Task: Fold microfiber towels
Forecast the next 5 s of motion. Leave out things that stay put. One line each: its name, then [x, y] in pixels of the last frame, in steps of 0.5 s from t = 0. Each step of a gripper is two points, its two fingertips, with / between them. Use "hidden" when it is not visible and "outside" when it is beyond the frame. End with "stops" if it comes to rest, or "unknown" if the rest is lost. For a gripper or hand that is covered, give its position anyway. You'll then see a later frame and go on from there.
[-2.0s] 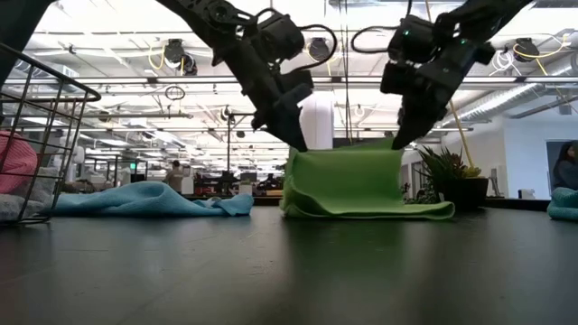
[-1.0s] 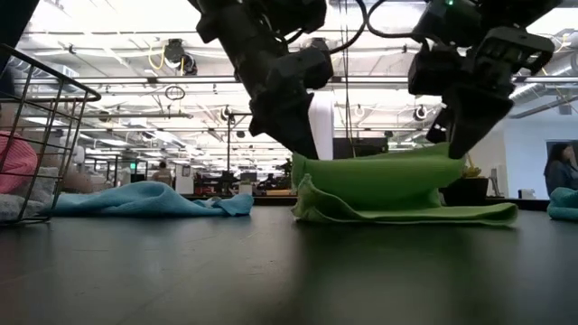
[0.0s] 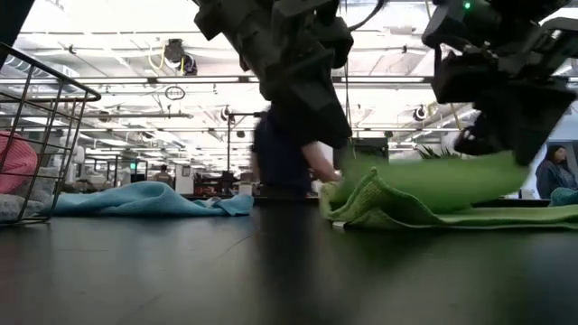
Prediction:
green microfiber towel: [437, 195] [440, 200] [443, 203] [439, 203] [414, 203] [407, 203] [409, 205] [413, 205] [412, 205] stops
robot's left gripper: [340, 143]/[344, 134] [347, 145]/[358, 133] [362, 140]/[374, 126] [356, 190]/[368, 180] [324, 204]/[335, 200] [341, 181]/[343, 179] [333, 189]/[335, 188] [357, 170]/[360, 169] [345, 176]/[349, 176] [351, 212]/[355, 212] [350, 216]/[353, 215]
robot's right gripper: [520, 164]/[513, 170] [540, 154]/[527, 166] [460, 165]/[454, 171] [471, 212]/[470, 213] [409, 184]/[409, 184] [444, 180]/[444, 180] [477, 213]/[477, 213] [429, 172]/[429, 172] [419, 175]/[419, 175] [420, 185]/[420, 185] [437, 214]/[437, 214]

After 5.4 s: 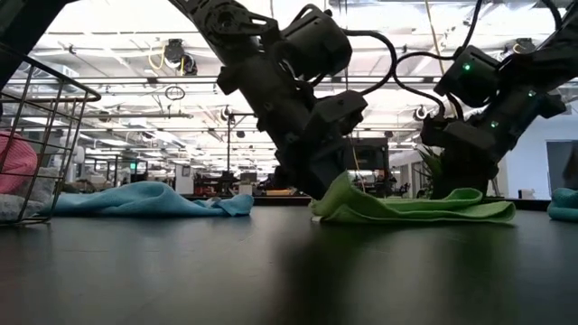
green microfiber towel: [406, 204] [404, 205] [403, 205] [403, 205] [403, 205] [405, 205] [307, 124] [203, 75] [95, 48] [11, 27] [21, 37]
robot's left gripper: [345, 216]/[348, 214] [344, 173]/[347, 171] [321, 186]/[325, 185] [318, 190]/[329, 185] [330, 207]/[341, 198] [334, 206]/[335, 206] [292, 92]/[292, 92] outside outside outside outside
robot's right gripper: [429, 208]/[429, 208] [418, 177]/[418, 177] [396, 136]/[397, 142] [391, 117]/[392, 128] [392, 118]/[393, 129] [393, 120]/[394, 130] [393, 117]/[393, 127] stops

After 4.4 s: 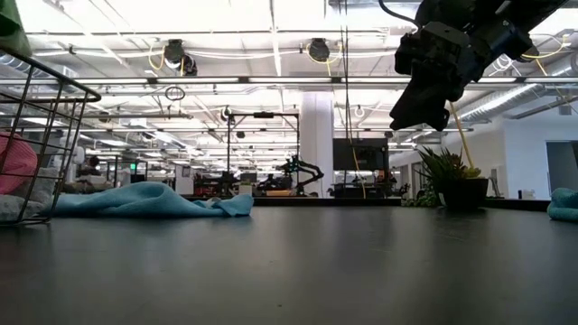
green microfiber towel: [9, 25] [19, 35] [23, 51] [5, 81] hidden hidden [14, 66] [34, 74] hidden hidden hidden
robot's left gripper: outside outside outside outside outside outside outside [47, 8]/[47, 8] outside outside outside
robot's right gripper: [390, 116]/[391, 126] [390, 116]/[391, 126] [391, 116]/[391, 126] [391, 115]/[391, 126] [391, 115]/[391, 125] [391, 115]/[391, 125] [389, 113]/[390, 124] [383, 106]/[383, 117] [383, 106]/[384, 117] [387, 101]/[386, 113] [388, 100]/[386, 112]

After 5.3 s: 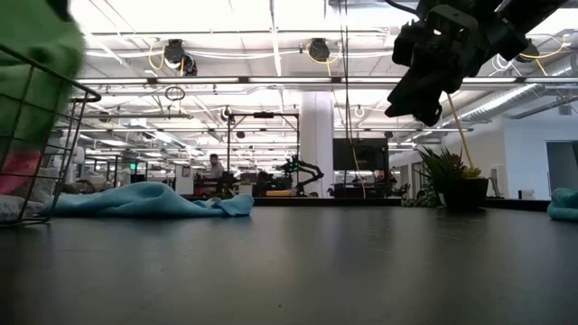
green microfiber towel: [36, 74] [39, 81] [24, 149] [18, 148] [17, 147] [12, 151] stops
robot's left gripper: [60, 25]/[60, 25] [62, 13]/[63, 13] outside outside outside [51, 45]/[89, 32] [126, 33]/[149, 17] outside outside outside outside
robot's right gripper: [388, 100]/[386, 112] [385, 103]/[384, 114] [385, 103]/[384, 115] [385, 103]/[384, 114] [384, 102]/[383, 112] [346, 40]/[342, 54] [252, 33]/[251, 34] [192, 44]/[192, 44] [264, 133]/[264, 133] [471, 160]/[471, 160] outside

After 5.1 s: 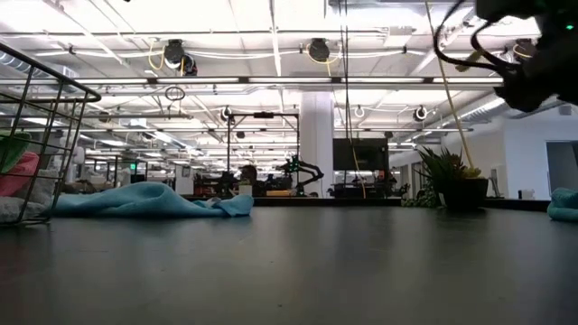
light blue microfiber towel: [149, 201] [149, 201] [149, 201] [149, 201] [149, 201] [149, 201] [149, 201] [149, 201] [149, 203] [201, 204] [224, 202]
teal microfiber towel: [564, 205] [521, 203] [478, 202] [470, 201] [470, 201] [430, 201] [374, 199] [350, 199] [350, 199] [354, 196] [367, 196]
robot's left gripper: [133, 2]/outside [131, 7]/[148, 4] [131, 10]/[148, 6] [140, 23]/[157, 19] [162, 53]/[176, 51] [177, 81]/[191, 83] [178, 103]/[187, 106] [182, 154]/[178, 162] [167, 194]/[160, 201] [259, 203]/[271, 209] [273, 121]/[284, 122]
robot's right gripper: outside outside [426, 196]/[426, 196] [343, 110]/[343, 110] [477, 141]/[477, 141] [503, 217]/[503, 217] [367, 183]/[367, 183] [343, 89]/[343, 89] [358, 87]/[358, 87] [359, 85]/[359, 85] [360, 80]/[360, 80]

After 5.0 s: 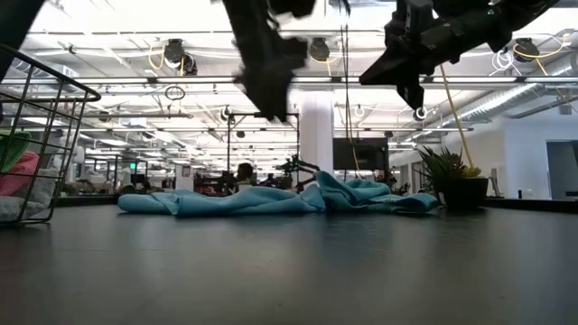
teal microfiber towel: [367, 196] [367, 196] [367, 196] [367, 196] [367, 196] [367, 196] [367, 196] [367, 196] [370, 185] [372, 129] [397, 122]
robot's left gripper: [273, 121]/[284, 122] [222, 63]/[239, 63] [222, 67]/[239, 67] [222, 66]/[239, 67] [222, 66]/[239, 67] [222, 66]/[239, 67] [223, 66]/[240, 67] [224, 65]/[241, 66] [225, 65]/[242, 66] [230, 66]/[249, 65] [267, 74]/[284, 68]
robot's right gripper: [360, 80]/[360, 80] [384, 116]/[384, 116] [446, 171]/[446, 171] [424, 169]/[425, 175] [426, 191]/[427, 196] [429, 198]/[430, 201] [423, 198]/[425, 199] [421, 214]/[424, 214] [406, 181]/[406, 181] [378, 8]/[378, 8] outside

